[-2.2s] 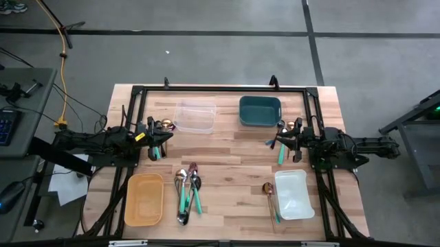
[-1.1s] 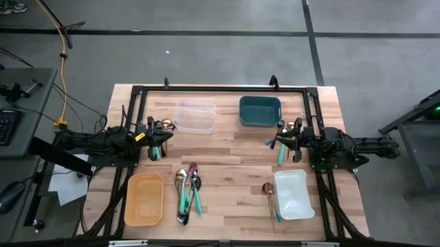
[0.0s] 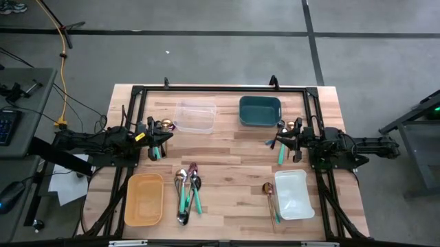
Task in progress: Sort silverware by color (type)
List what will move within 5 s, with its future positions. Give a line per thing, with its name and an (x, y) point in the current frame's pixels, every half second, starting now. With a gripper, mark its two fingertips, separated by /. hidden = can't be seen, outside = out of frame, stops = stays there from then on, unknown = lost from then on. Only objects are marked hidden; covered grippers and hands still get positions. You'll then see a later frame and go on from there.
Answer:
robot's right gripper: (276, 138)/(276, 135) (276, 138)/(276, 135) (276, 138)/(276, 135) (276, 138)/(276, 135) (276, 138)/(276, 135) (276, 138)/(276, 135) (276, 138)/(277, 134) (286, 128)/(285, 125) (278, 147)/(281, 146) (279, 149)/(282, 148) (280, 146)/(286, 144)

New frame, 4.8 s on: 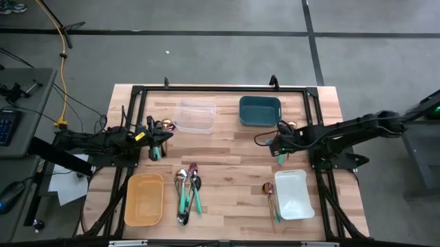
silver spoon with green handle: (283, 146) (283, 146) (284, 146) (283, 146) (283, 146) (282, 146) (285, 147) (280, 152) (252, 153) (244, 148) (244, 147)
small black spoon: (277, 134) (277, 134) (277, 134) (277, 134) (277, 134) (277, 134) (274, 133) (270, 130) stops
robot's right gripper: (279, 147)/(283, 146) (280, 142)/(290, 141) (281, 144)/(289, 143) (277, 140)/(284, 138) (277, 141)/(284, 141) (280, 143)/(285, 142) (284, 144)/(285, 143) (278, 149)/(278, 149) (243, 152)/(243, 151) (240, 146)/(240, 145) (240, 144)/(241, 143)

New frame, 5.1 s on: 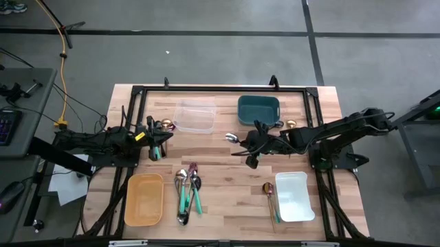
silver spoon with green handle: (244, 146) (252, 143) stops
robot's right gripper: (241, 144)/(241, 143) (248, 142)/(249, 141) (248, 138)/(248, 137) stops

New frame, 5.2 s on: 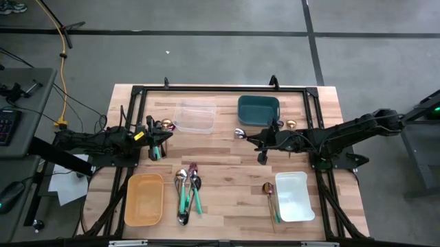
silver spoon with green handle: (254, 141) (254, 141) (254, 142) (254, 143) (253, 143) (253, 142) (251, 120) (252, 107) (258, 111) stops
robot's right gripper: (247, 139)/(247, 138) (247, 139)/(247, 138) (247, 141)/(247, 140) (246, 141)/(247, 140) (246, 140)/(246, 139) (246, 140)/(246, 139) (243, 120)/(243, 119) (248, 100)/(249, 99) (254, 112)/(254, 111) stops

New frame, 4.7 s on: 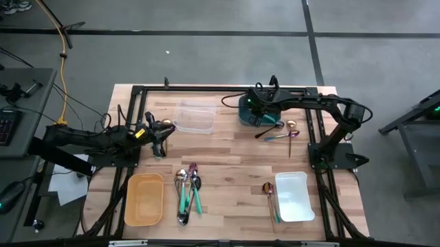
silver spoon with green handle: (196, 193) (196, 193) (196, 193) (196, 193) (196, 193) (196, 193) (196, 193) (197, 192) (201, 188) (202, 184) (200, 184)
robot's left gripper: (174, 126)/(175, 129) (174, 126)/(175, 129) (175, 129)/(176, 132) (179, 131)/(180, 137) (194, 163)/(190, 172) (196, 182)/(189, 188) (199, 183)/(192, 187) (198, 184)/(194, 186) (197, 184)/(196, 184) (198, 181)/(198, 181) (198, 176)/(198, 176)
robot's right gripper: (256, 110)/(258, 106) (241, 122)/(243, 118) (226, 146)/(227, 140) stops

